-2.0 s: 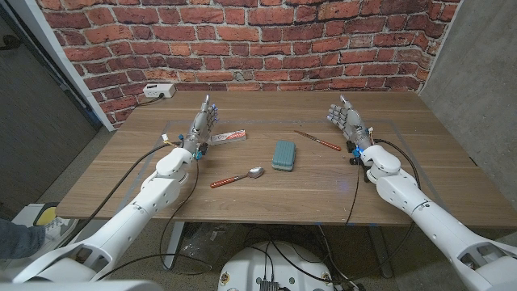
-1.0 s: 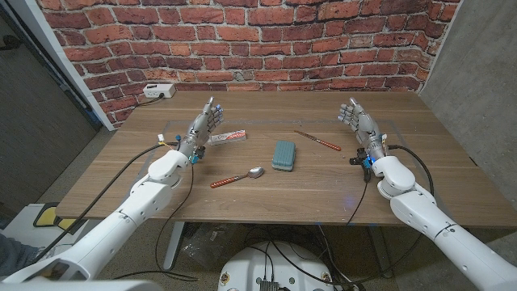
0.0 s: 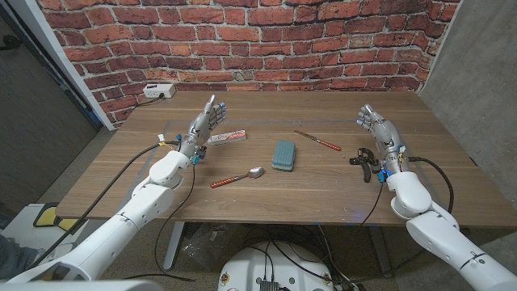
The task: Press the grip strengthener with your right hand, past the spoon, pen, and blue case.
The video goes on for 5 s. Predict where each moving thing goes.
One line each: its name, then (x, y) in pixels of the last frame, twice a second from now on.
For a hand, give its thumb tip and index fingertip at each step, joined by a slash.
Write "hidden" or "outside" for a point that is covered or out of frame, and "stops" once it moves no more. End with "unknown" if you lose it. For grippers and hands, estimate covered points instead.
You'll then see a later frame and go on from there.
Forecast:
left robot hand: (213, 95)/(223, 104) (217, 93)/(227, 102) (222, 90)/(231, 100) (226, 90)/(234, 99) (228, 90)/(236, 100) (230, 89)/(238, 98) (229, 89)/(238, 97) (228, 90)/(236, 98) (225, 91)/(233, 100) (223, 94)/(233, 103) (222, 95)/(232, 104)
right robot hand: (367, 105)/(361, 108) (368, 112)/(364, 116) (369, 118)/(368, 120) (367, 124)/(371, 119) (364, 133)/(373, 123) (362, 141)/(376, 130) (359, 148)/(377, 136) (357, 154)/(377, 143) (356, 159)/(379, 149) stops

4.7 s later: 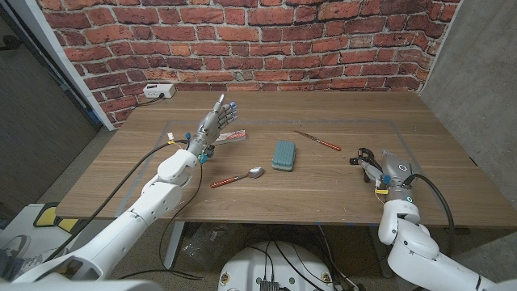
robot's right hand: (372, 156) (370, 155) (369, 155) (368, 158) (370, 162) (371, 163) (371, 165) (370, 169) (371, 173) (373, 176) (372, 172)

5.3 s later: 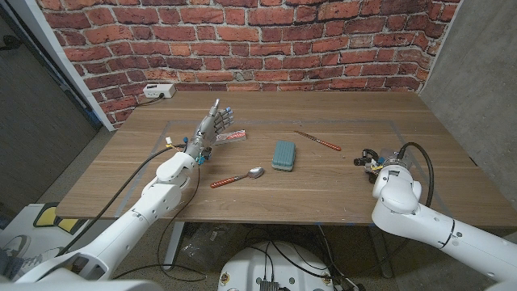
black grip strengthener: (372, 165) (372, 162) (371, 155) (368, 149) (362, 136) (356, 128) (353, 125) (351, 124) (349, 125) stops
right robot hand: (367, 165)/(384, 156) (365, 161)/(382, 152) (364, 155)/(382, 146) (363, 150)/(380, 141) (356, 141)/(370, 129) (351, 135)/(364, 122) (348, 133)/(361, 119) (346, 133)/(358, 118) (344, 134)/(356, 118) stops

